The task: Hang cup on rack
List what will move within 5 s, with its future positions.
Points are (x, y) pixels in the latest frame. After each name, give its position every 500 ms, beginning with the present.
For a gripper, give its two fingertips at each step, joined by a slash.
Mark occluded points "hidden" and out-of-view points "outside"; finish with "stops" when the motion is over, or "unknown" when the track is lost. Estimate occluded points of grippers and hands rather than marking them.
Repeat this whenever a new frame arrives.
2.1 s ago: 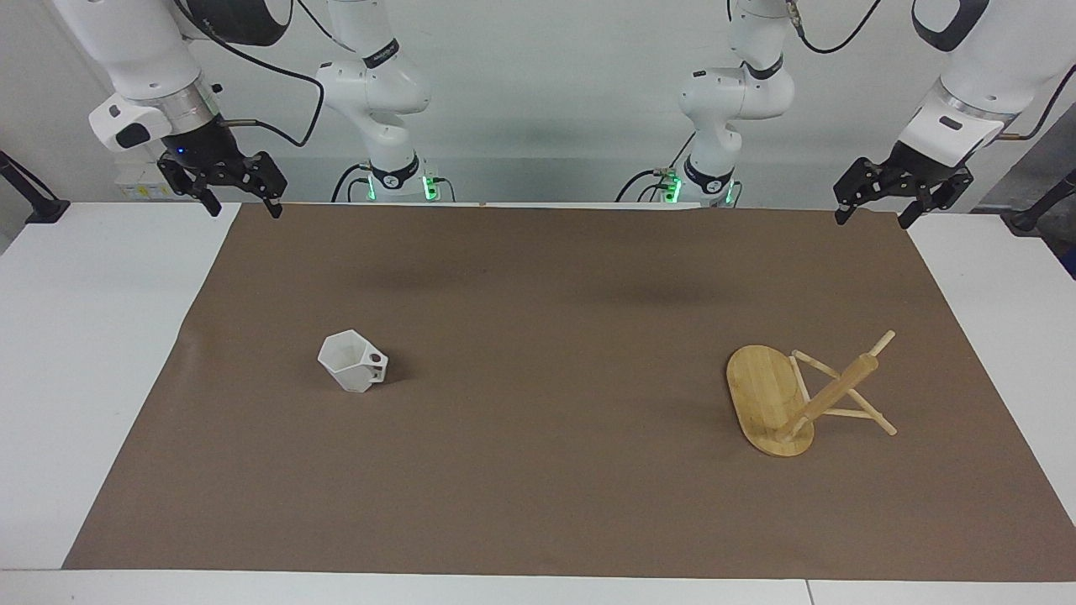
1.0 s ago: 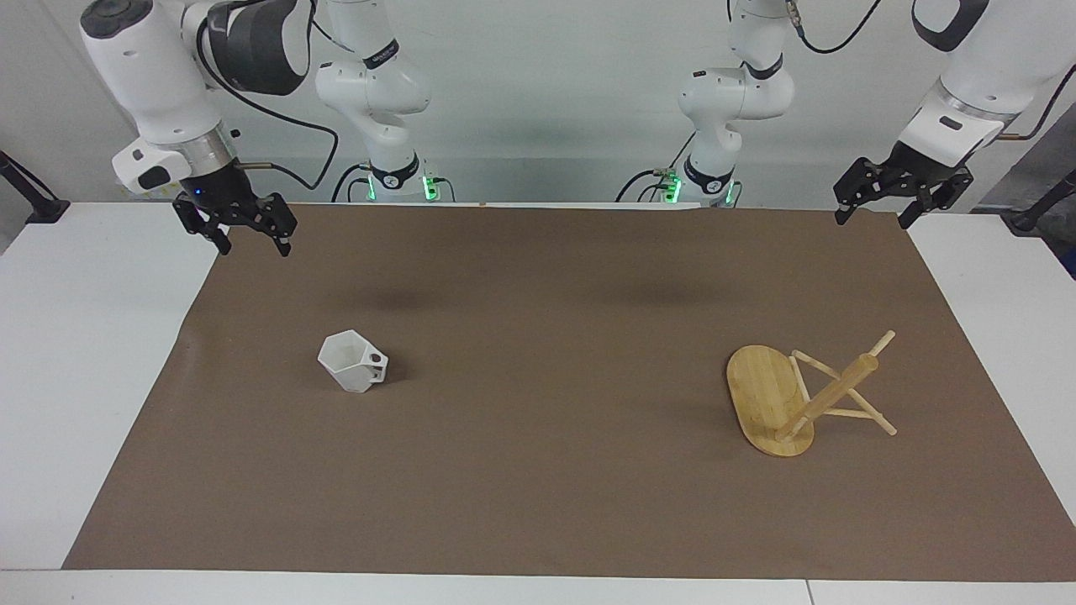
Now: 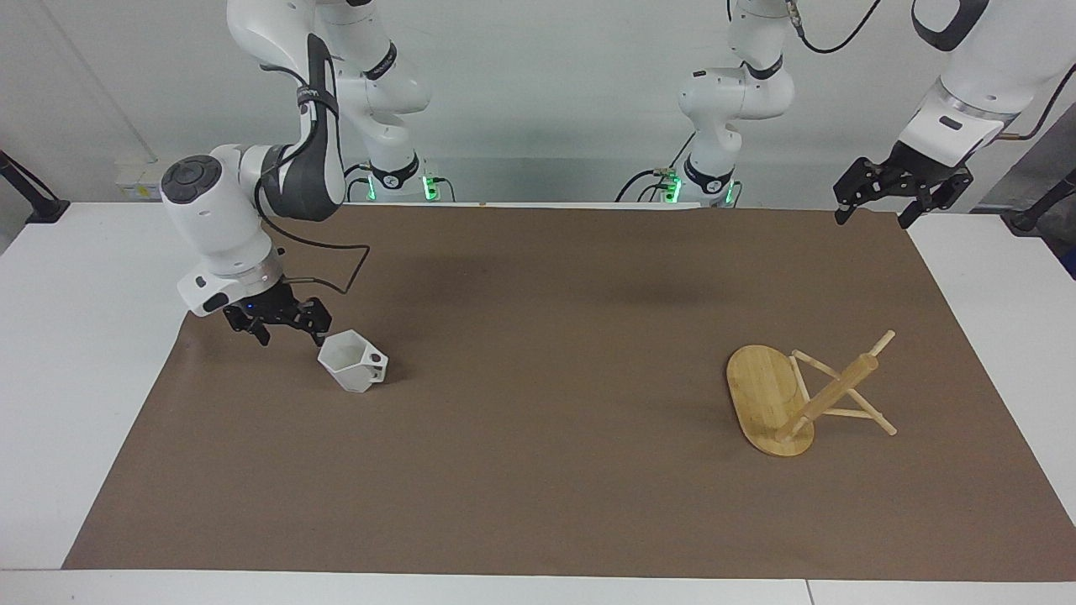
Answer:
white faceted cup: (353, 361) (353, 361) (352, 361) (348, 360) (346, 359) (327, 343) (308, 271) (359, 215) (443, 210) (525, 227) (598, 250)
robot's left gripper: (841, 221)/(900, 224) (841, 221)/(900, 224) (841, 221)/(900, 224) (835, 221)/(894, 224) (840, 218)/(900, 222) (845, 221)/(904, 223) (847, 218)/(906, 222) (831, 220)/(890, 231) (816, 228)/(871, 241) (785, 258)/(823, 257) (741, 270)/(759, 251)
robot's right gripper: (269, 343)/(320, 344) (291, 357)/(339, 358) (303, 359)/(334, 360) (314, 361)/(327, 361) (319, 361)/(321, 361) (297, 344)/(299, 344) (272, 269)/(274, 269) (326, 216)/(329, 215) (410, 218)/(413, 217) (502, 236)/(504, 235) (575, 261)/(576, 260)

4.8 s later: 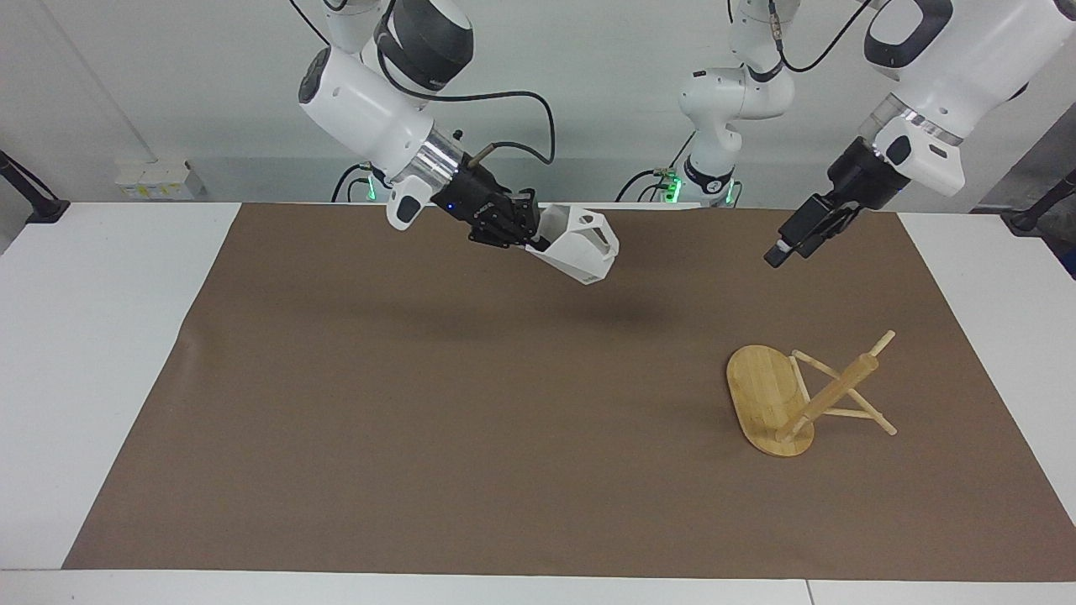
white faceted cup: (575, 244) (621, 257) (634, 259) (641, 264) (641, 264) (641, 264) (641, 264) (642, 261) (642, 259) (642, 255) (643, 248)
robot's left gripper: (771, 264)/(799, 254) (721, 278)/(734, 254) (692, 310)/(691, 271) (690, 318)/(682, 273) (688, 318)/(673, 270) (675, 314)/(660, 264) (669, 306)/(656, 255) (666, 302)/(657, 253) (662, 299)/(655, 251) (662, 296)/(657, 260) (669, 278)/(663, 245)
robot's right gripper: (544, 252)/(546, 251) (589, 265)/(591, 264) (604, 267)/(605, 266) (611, 271)/(612, 270) (609, 273)/(611, 272) (610, 272)/(612, 271) (611, 271)/(613, 271) (611, 270)/(613, 269) (612, 269)/(614, 268) (612, 267)/(614, 266) (603, 273)/(618, 267)

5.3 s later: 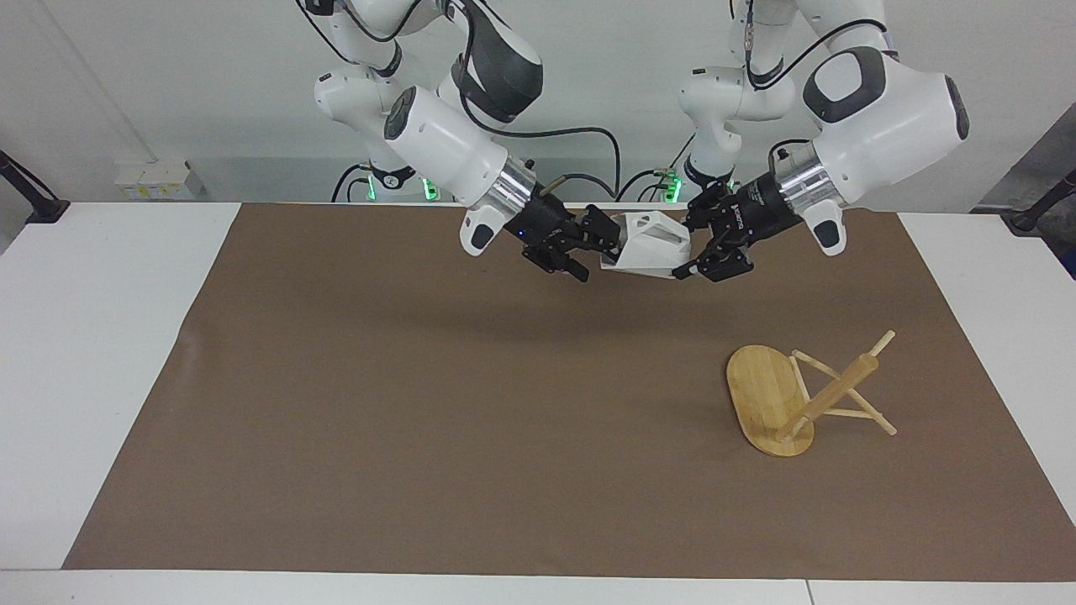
white faceted cup: (647, 244) (664, 270) (678, 309) (699, 345) (727, 365) (761, 374) (779, 374) (781, 370) (778, 370) (800, 374) (800, 380)
robot's left gripper: (677, 276)/(670, 242) (702, 292)/(688, 256) (716, 324)/(690, 291) (737, 345)/(704, 316) (751, 358)/(716, 333) (777, 361)/(742, 341) (792, 360)/(758, 341) (795, 352)/(762, 334) (804, 352)/(771, 335) (832, 352)/(798, 338) (843, 350)/(796, 330)
robot's right gripper: (588, 277)/(624, 263) (563, 287)/(605, 271) (436, 273)/(478, 264) (293, 249)/(351, 252) (222, 254)/(285, 255) (236, 251)/(297, 251) (242, 245)/(302, 244) (245, 242)/(305, 241) (235, 224)/(297, 223) (236, 199)/(298, 198) (234, 194)/(296, 194)

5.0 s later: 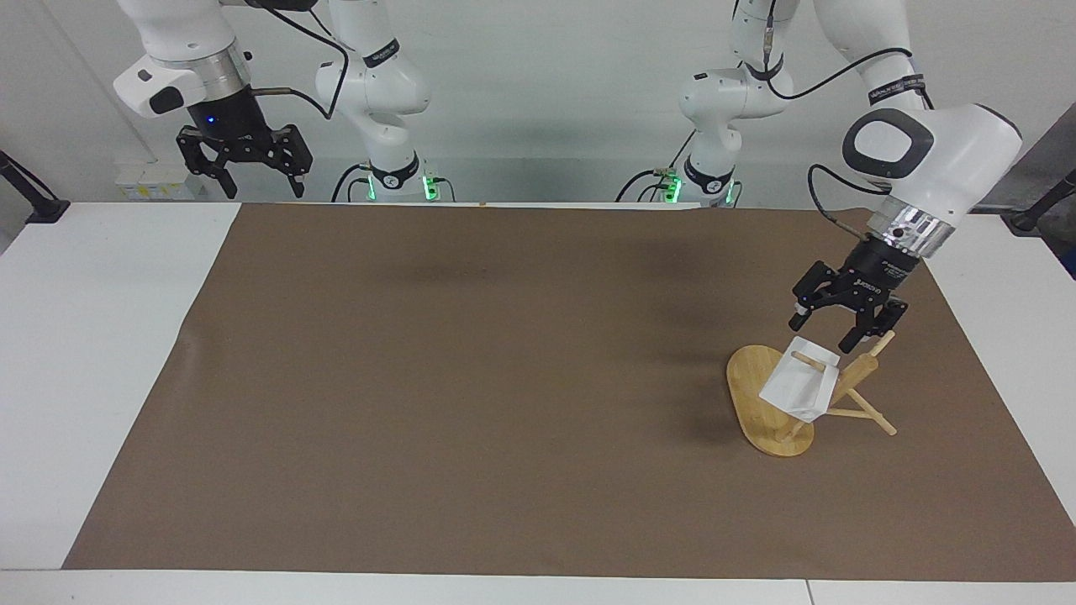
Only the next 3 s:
robot's left gripper: (842, 351)/(796, 331) (850, 332)/(796, 309) (820, 298)/(776, 260) (783, 271)/(790, 240) (786, 250)/(826, 236) (812, 238)/(871, 239) (827, 228)/(889, 233)

